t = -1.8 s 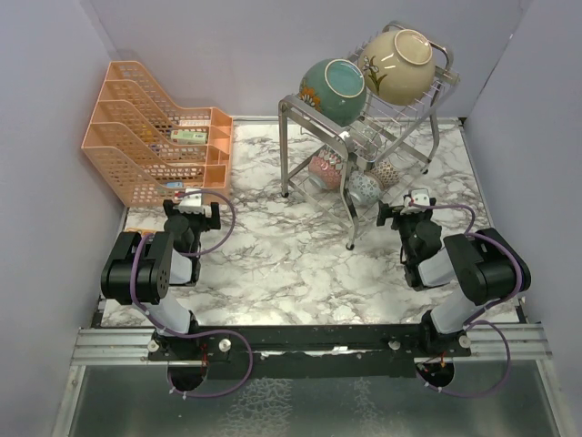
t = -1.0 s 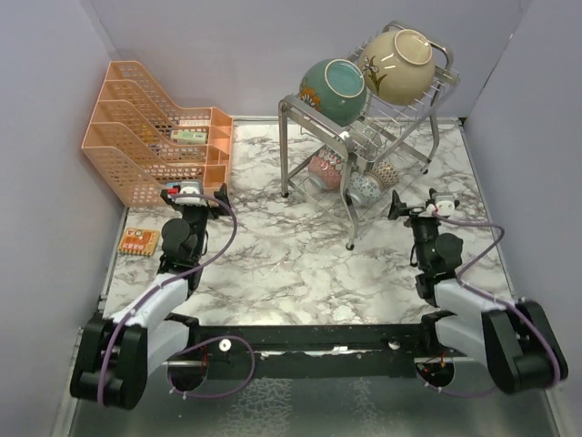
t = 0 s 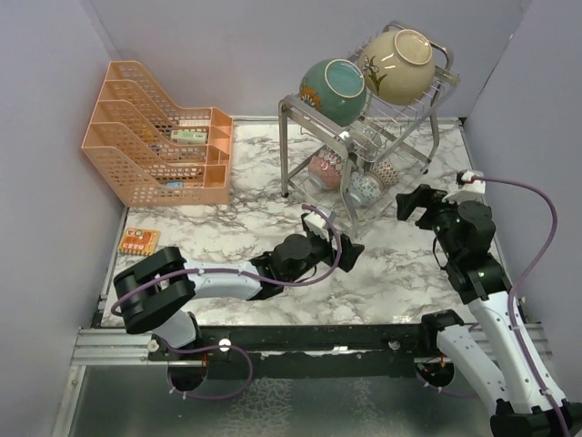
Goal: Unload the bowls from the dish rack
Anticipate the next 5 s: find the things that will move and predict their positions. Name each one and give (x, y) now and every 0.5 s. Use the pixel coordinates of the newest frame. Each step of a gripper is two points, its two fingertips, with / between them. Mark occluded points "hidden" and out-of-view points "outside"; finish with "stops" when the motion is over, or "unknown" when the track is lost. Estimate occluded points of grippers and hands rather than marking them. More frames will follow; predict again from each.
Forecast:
metal dish rack: (365, 132) (365, 132) (365, 132) (359, 129) (347, 125) (330, 124) (328, 124) stops
large teal bowl: (333, 92) (333, 92) (333, 92) (326, 89) (310, 82) (290, 72) (288, 71) (288, 71) (288, 71) (289, 70) (285, 67)
large beige bowl: (397, 67) (397, 67) (397, 67) (392, 68) (381, 68) (366, 69) (364, 69) (364, 69) (364, 69) (365, 69) (360, 71)
blue bowl with red interior: (365, 188) (365, 188) (365, 188) (357, 187) (339, 185) (316, 180) (313, 180) (313, 180) (313, 180) (313, 180) (305, 179)
brown patterned bowl: (384, 174) (384, 174) (384, 174) (376, 174) (360, 174) (340, 173) (338, 172) (338, 172) (338, 172) (338, 172) (331, 174)
pink patterned bowl: (323, 174) (323, 174) (323, 174) (317, 169) (305, 163) (290, 160) (288, 158) (288, 157) (288, 157) (288, 157) (283, 154)
red zigzag bowl: (331, 163) (331, 163) (331, 163) (326, 160) (316, 155) (302, 153) (300, 152) (300, 152) (300, 152) (300, 152) (295, 149)
green leaf-patterned bowl: (340, 156) (340, 156) (340, 156) (335, 153) (325, 149) (313, 149) (311, 148) (311, 148) (311, 148) (311, 148) (306, 147)
white diamond-patterned bowl: hidden hidden hidden hidden (335, 144) (325, 145) (323, 145) stops
small pale green bowl: (364, 139) (364, 139) (364, 139) (361, 137) (355, 136) (346, 138) stops
robot's left gripper: (335, 230)/(361, 244) (342, 215)/(366, 223) (344, 207)/(364, 210) (345, 208)/(355, 208) (306, 199)/(316, 198) (271, 189)/(280, 186) (269, 190)/(280, 188) (257, 197)/(282, 191) (259, 196)/(282, 190) (268, 188)/(286, 184) (259, 181)/(276, 174)
robot's right gripper: (399, 194)/(430, 199) (405, 198)/(429, 205) (407, 199)/(428, 204) (404, 199)/(426, 205) (392, 203)/(414, 206) (385, 205)/(408, 208) (377, 197)/(405, 202) (384, 153)/(414, 158) (402, 138)/(422, 139) (402, 140)/(408, 140) (398, 147)/(403, 147)

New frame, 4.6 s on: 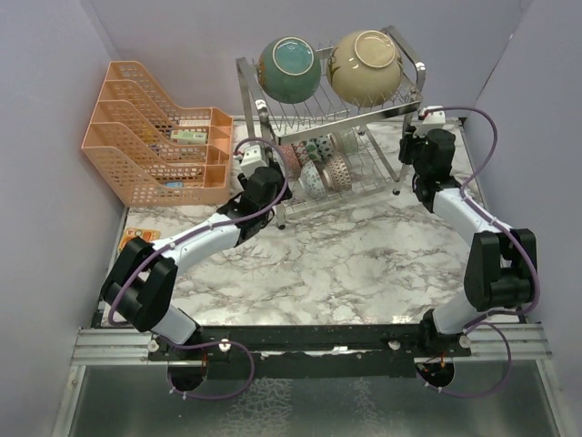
large teal bowl: (289, 70) (284, 66) (280, 63) stops
large beige bowl: (365, 69) (359, 71) (355, 74) stops
blue bowl with red interior: (313, 180) (304, 179) (295, 177) (294, 177) stops
brown patterned bowl: (338, 172) (329, 174) (321, 175) stops
pink patterned bowl: (288, 157) (282, 153) (278, 149) stops
red zigzag bowl: (300, 152) (294, 149) (289, 146) stops
green leaf-patterned bowl: (311, 148) (306, 147) (301, 146) stops
robot's left gripper: (267, 187)/(284, 181) (256, 179)/(273, 172) (243, 172)/(260, 164) (236, 179)/(262, 169) (228, 187)/(253, 178) (239, 202)/(249, 198) (246, 202)/(255, 199) (246, 199)/(257, 196) (224, 212)/(252, 205) (219, 224)/(247, 215) (216, 227)/(243, 219)
robot's right gripper: (402, 140)/(408, 140) (396, 148)/(401, 148) (388, 156)/(392, 156) (373, 162)/(395, 158) (379, 165)/(405, 160) (386, 180)/(389, 180) (383, 183)/(386, 183) (380, 185)/(384, 186) (355, 206)/(373, 201) (320, 202)/(330, 197) (301, 195)/(310, 191)

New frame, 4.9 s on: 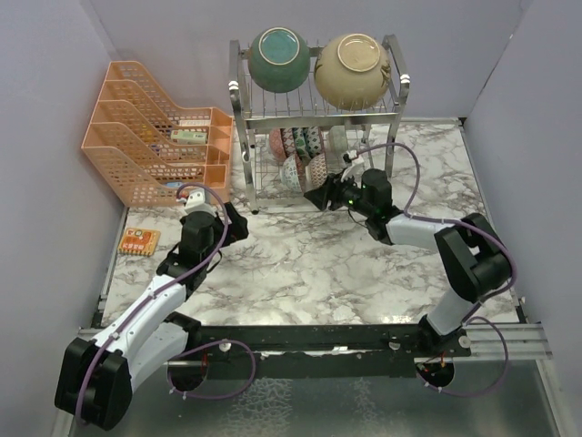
blue bowl with red interior: (293, 173) (293, 173) (293, 173) (292, 172) (291, 172) (290, 171) (296, 178) (303, 184) (316, 191) hidden (418, 204)
robot's left gripper: (216, 226)/(244, 218) (215, 231)/(242, 223) (215, 231)/(242, 223) (215, 233)/(242, 225) (215, 233)/(242, 225) (215, 233)/(242, 225) (215, 234)/(242, 226) (215, 235)/(242, 227) (215, 237)/(242, 229) (217, 239)/(243, 231) (218, 241)/(244, 233)
robot's right gripper: (305, 194)/(313, 190) (291, 183)/(302, 177) (286, 178)/(296, 173) (289, 175)/(290, 174) (289, 175)/(289, 175) (287, 175)/(287, 175) (279, 176)/(279, 176) (283, 180)/(283, 180) (314, 201)/(314, 201) (364, 213)/(364, 213) (397, 206)/(397, 206)

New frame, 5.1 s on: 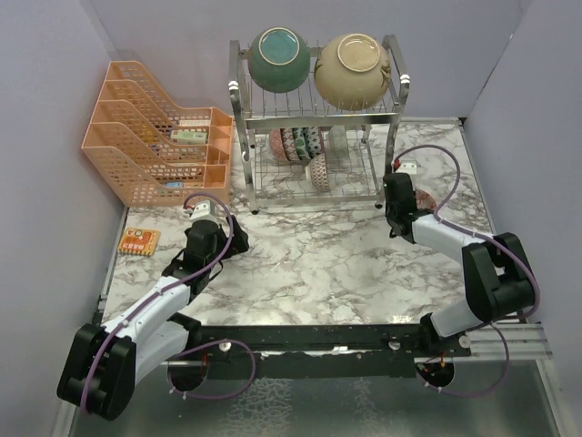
blue bowl with red interior: (418, 204) (430, 202) hidden (432, 201) stops
brown patterned bowl: (318, 172) (318, 172) (318, 172) (318, 172) (318, 172) (318, 172) (318, 172) (316, 173) (313, 173) (313, 183) (317, 196)
robot's right gripper: (401, 205)/(401, 205) (414, 202)/(420, 202) (404, 183)/(420, 186) (351, 197)/(365, 192) (328, 191)/(341, 185) (318, 174)/(329, 168) (316, 175)/(319, 174) (316, 175)/(316, 175) (309, 181)/(309, 181) (312, 189)/(312, 189) (315, 204)/(315, 203)

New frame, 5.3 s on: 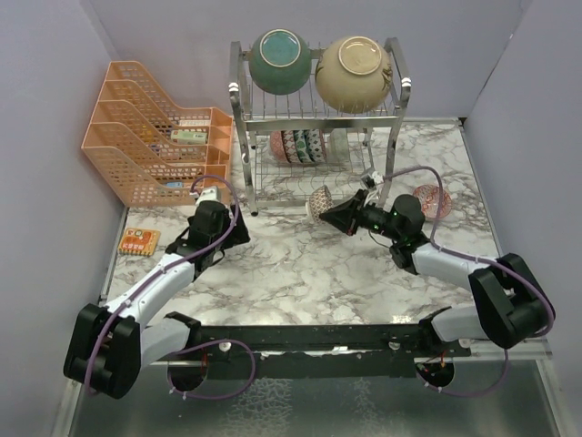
brown patterned bowl: (319, 204) (336, 212) (369, 206) (412, 203) (440, 195) (439, 179) (436, 184) hidden hidden hidden hidden
robot's left gripper: (218, 235)/(245, 229) (221, 217)/(249, 212) (226, 203)/(254, 200) (226, 186)/(255, 187) (218, 186)/(248, 188) (214, 186)/(244, 186) stops
robot's right gripper: (321, 214)/(321, 214) (337, 223)/(337, 223) (355, 219)/(355, 219) (395, 210)/(395, 210) (425, 197)/(425, 197) (420, 175)/(420, 175) (419, 191)/(419, 191) (418, 198)/(419, 198) (415, 199)/(422, 199) (419, 194)/(422, 194) (392, 202)/(399, 202)

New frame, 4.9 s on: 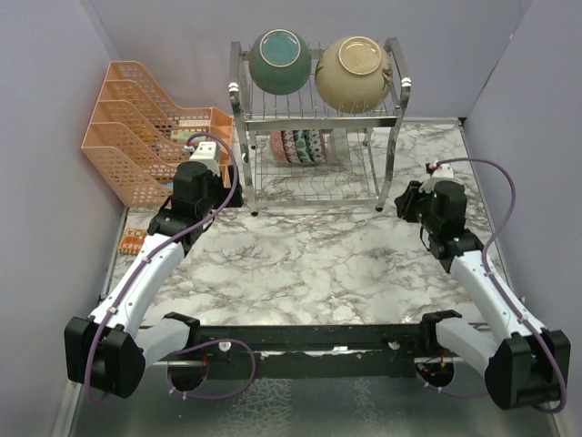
large teal bowl: (280, 62) (280, 62) (280, 62) (280, 62) (280, 62) (280, 62) (280, 62) (280, 62) (278, 67) (275, 73) (273, 78)
pink patterned bowl: (278, 146) (278, 146) (278, 146) (278, 146) (278, 146) (277, 146) (276, 146) (276, 146) (274, 152) (273, 157) (272, 162)
red zigzag bowl: (289, 145) (289, 145) (289, 145) (289, 145) (289, 145) (289, 145) (289, 145) (289, 145) (287, 151) (286, 156) (285, 160)
green leaf-patterned bowl: (300, 145) (300, 145) (300, 145) (300, 145) (300, 145) (300, 145) (300, 145) (300, 145) (299, 150) (298, 155) (297, 159)
white diamond-patterned bowl: (314, 144) (314, 144) (314, 144) (314, 144) (314, 144) (314, 144) (314, 144) (314, 144) (312, 149) (311, 153) (311, 157)
robot's left gripper: (209, 186)/(239, 186) (213, 184)/(243, 185) (256, 212)/(280, 213) (278, 187)/(307, 186) (288, 171)/(317, 167) (280, 181)/(307, 178) (284, 187)/(303, 187) (287, 191)/(304, 191) (286, 197)/(305, 198) (285, 207)/(305, 208) (295, 219)/(320, 224)
robot's right gripper: (398, 199)/(404, 199) (370, 214)/(378, 212) (372, 220)/(381, 220) (372, 220)/(380, 220) (364, 219)/(372, 219) (368, 210)/(376, 209) (371, 216)/(379, 216) (373, 218)/(381, 217) (372, 223)/(381, 222) (371, 222)/(380, 221) (367, 212)/(376, 211)

